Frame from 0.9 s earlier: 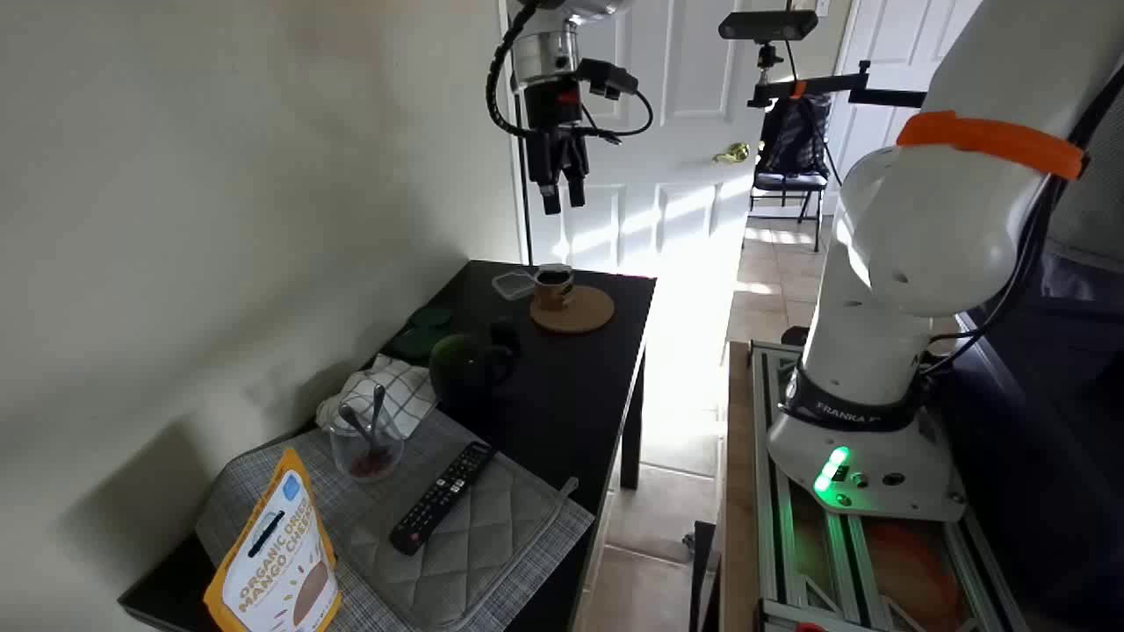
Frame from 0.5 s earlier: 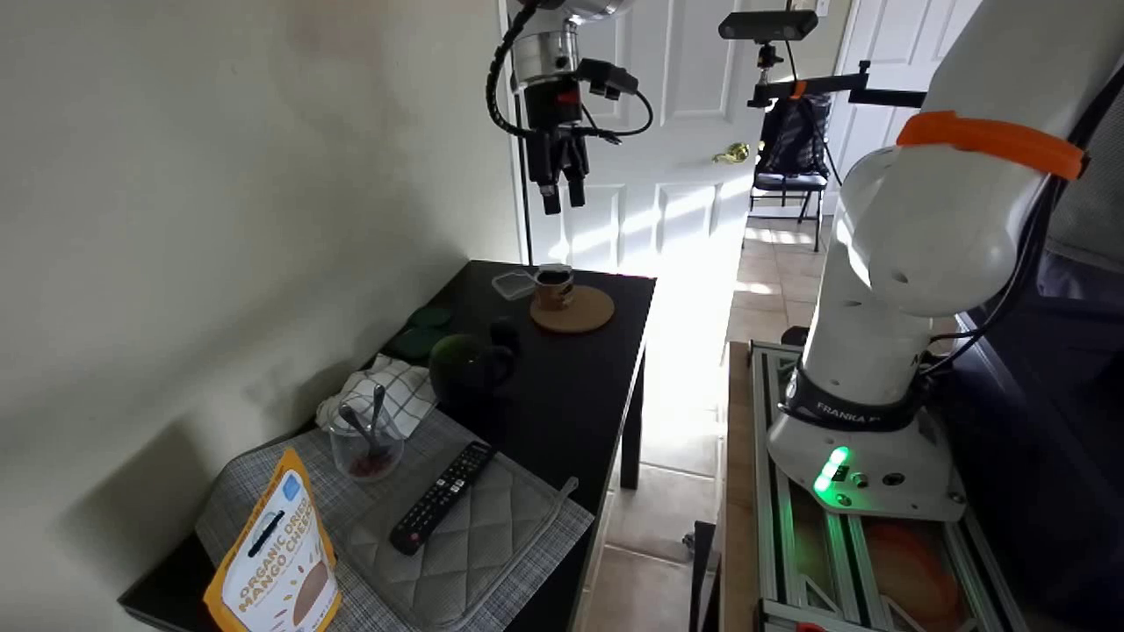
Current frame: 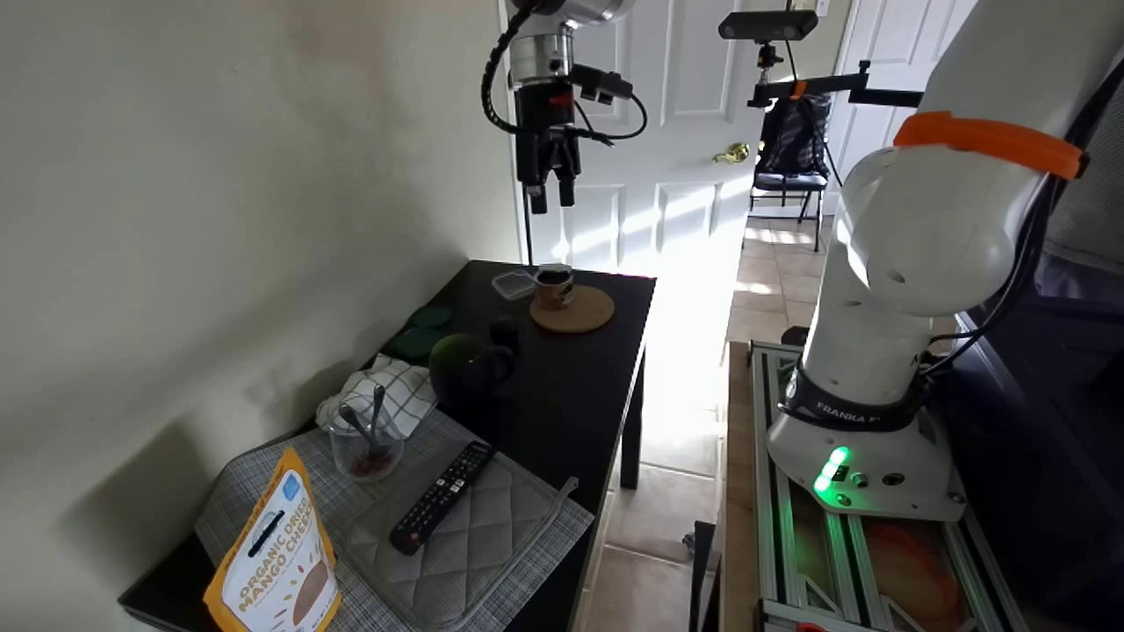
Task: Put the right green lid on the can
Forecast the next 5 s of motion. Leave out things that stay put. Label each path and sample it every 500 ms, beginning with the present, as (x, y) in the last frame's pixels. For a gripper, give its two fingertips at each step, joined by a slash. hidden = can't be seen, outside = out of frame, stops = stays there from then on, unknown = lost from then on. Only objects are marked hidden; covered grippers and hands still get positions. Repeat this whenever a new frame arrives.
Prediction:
gripper: (567, 207)/(542, 215) (520, 236)/(489, 244) (512, 243)/(482, 250) (485, 248)/(459, 263) (473, 280)/(451, 297) (471, 273)/(446, 291) (485, 284)/(458, 304) (467, 293)/(436, 311) (468, 298)/(440, 313) (459, 303)/(443, 312) (455, 304)/(454, 304)

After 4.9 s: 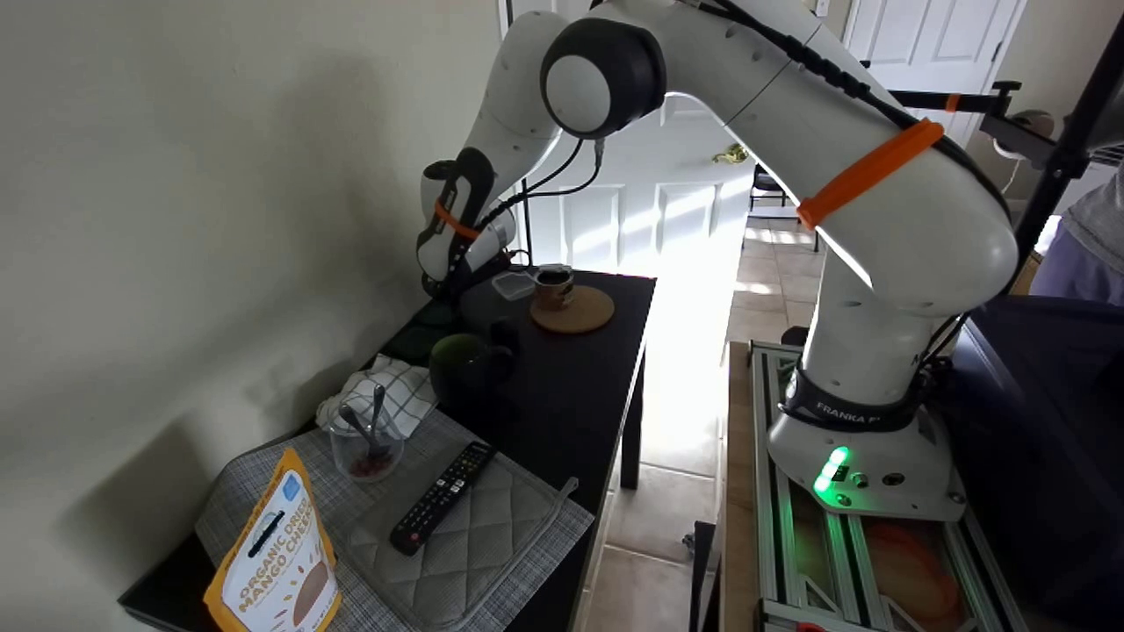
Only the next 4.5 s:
round green lid: (434, 314) (455, 294) (476, 275) (501, 261) (532, 260) (553, 262) (552, 267) stops
gripper: (454, 304)/(453, 305) (462, 300)/(461, 300) (470, 270)/(470, 270) (528, 241)/(528, 241) (577, 240)/(576, 240) (569, 256)/(568, 256) (568, 262)/(567, 262) (568, 261)/(568, 261) (570, 266)/(570, 266) (574, 259)/(559, 267)

